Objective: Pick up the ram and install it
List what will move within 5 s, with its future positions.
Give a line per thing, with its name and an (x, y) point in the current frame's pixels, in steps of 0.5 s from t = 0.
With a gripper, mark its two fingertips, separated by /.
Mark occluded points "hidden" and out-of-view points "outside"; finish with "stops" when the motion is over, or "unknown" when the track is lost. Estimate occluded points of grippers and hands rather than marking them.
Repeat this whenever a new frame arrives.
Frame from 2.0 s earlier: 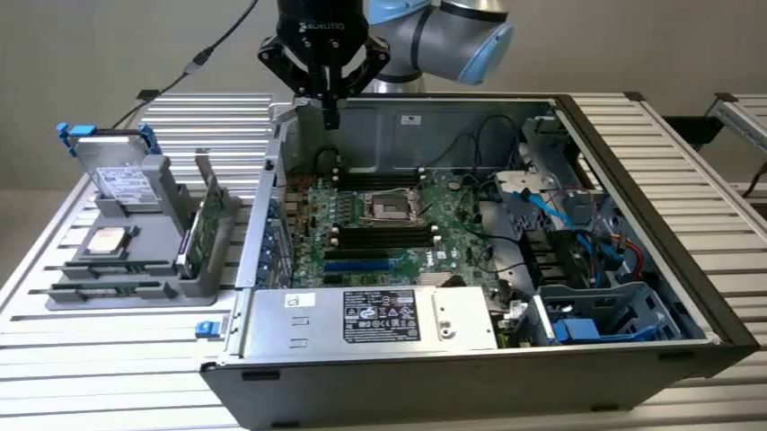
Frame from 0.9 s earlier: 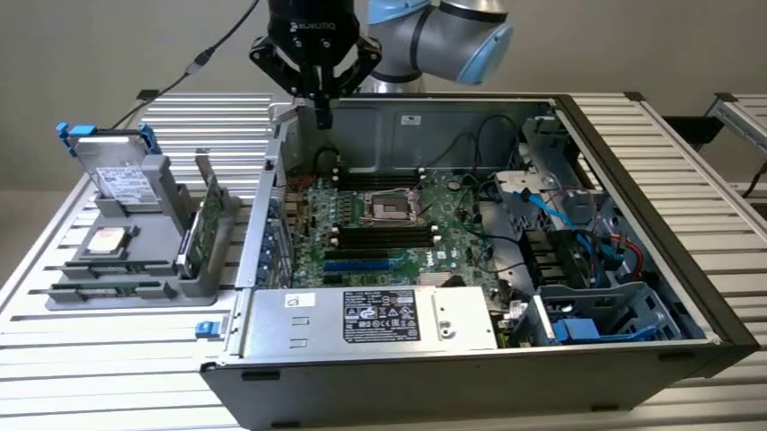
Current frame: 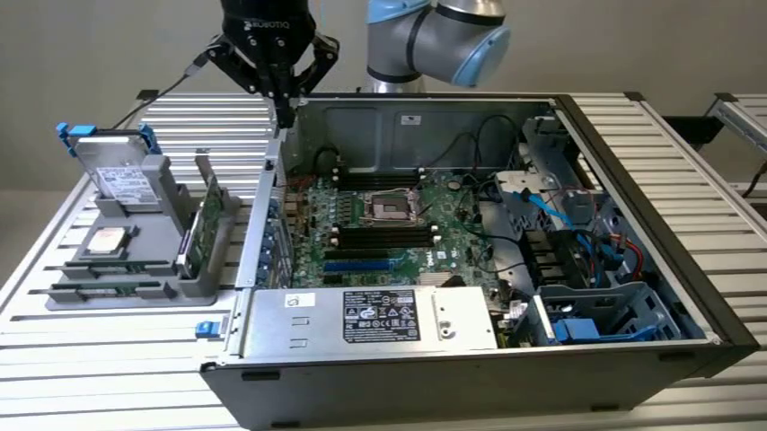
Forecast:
gripper: (288, 121)/(288, 121) (267, 120)/(267, 120) (245, 120)/(245, 120) (225, 122)/(225, 122) (205, 124)/(205, 124) (185, 125)/(185, 125) (165, 126)/(165, 126) (145, 127)/(144, 127) (124, 127)/(124, 127) (107, 130)/(107, 130) (95, 135)/(94, 135)

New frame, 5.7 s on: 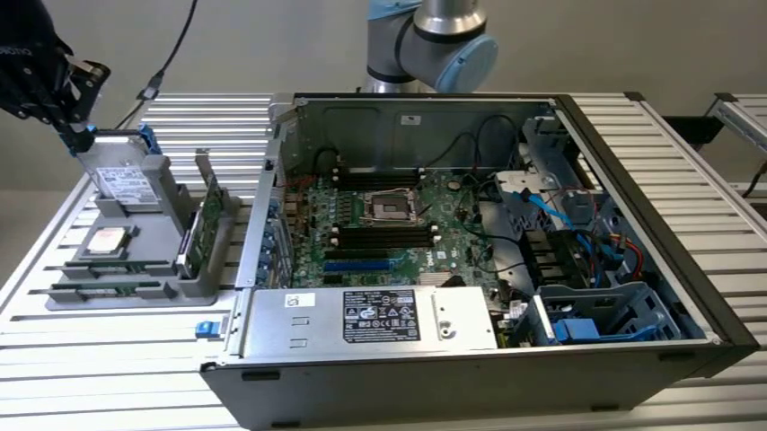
gripper: (84, 144)/(83, 144) (80, 150)/(80, 150) (77, 158)/(76, 158) (73, 165)/(73, 165) (70, 173)/(70, 173) stops

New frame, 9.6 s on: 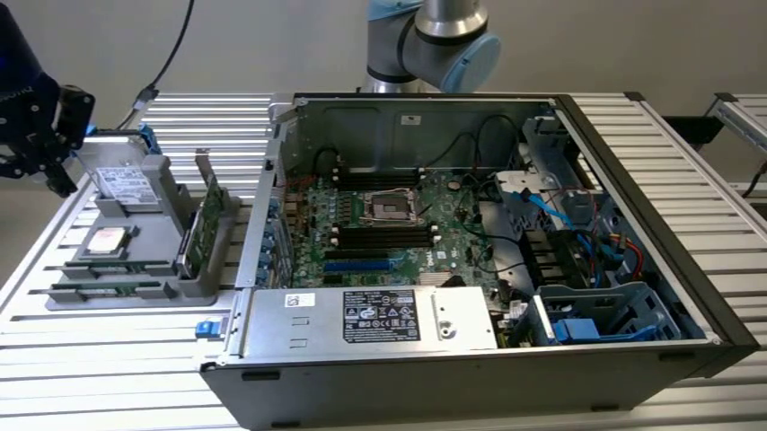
gripper: (65, 188)/(64, 188) (64, 189)/(64, 189) (64, 191)/(64, 191) (64, 192)/(63, 192) (64, 194)/(63, 194) (64, 195)/(64, 195) (65, 198)/(65, 198) (66, 200)/(66, 201) (67, 201)/(66, 202) (72, 196)/(64, 209) (77, 200)/(67, 217)

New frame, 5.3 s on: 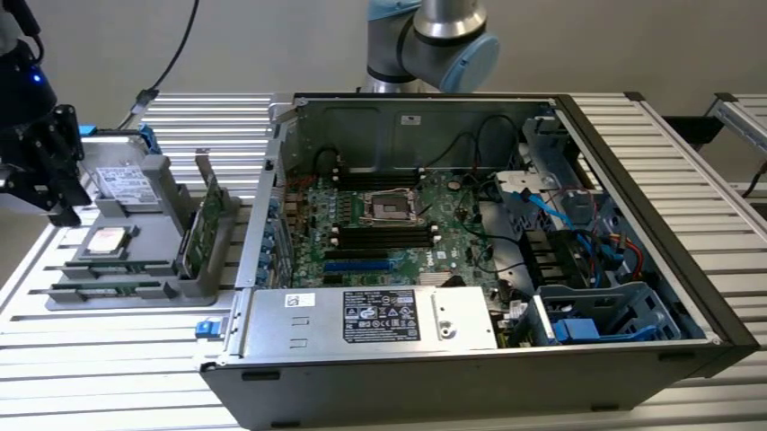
gripper: (78, 203)/(68, 221) (81, 209)/(71, 226) (85, 214)/(76, 232) (89, 219)/(80, 237) (93, 224)/(85, 242) (97, 229)/(89, 247) (100, 234)/(93, 252) (104, 239)/(96, 256) (107, 244)/(100, 261) (110, 248)/(103, 265) (113, 253)/(106, 270)

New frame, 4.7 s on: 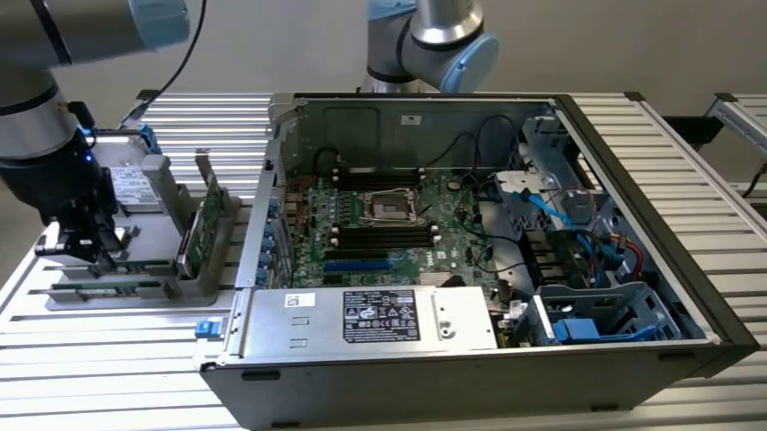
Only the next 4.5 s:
gripper: (111, 250)/(105, 267) (114, 255)/(108, 272) (116, 259)/(110, 276) (117, 263)/(111, 280) (118, 267)/(112, 284) (118, 268)/(112, 284) (117, 267)/(111, 283) (115, 265)/(109, 282) (116, 269)/(110, 286) (116, 272)/(110, 289)

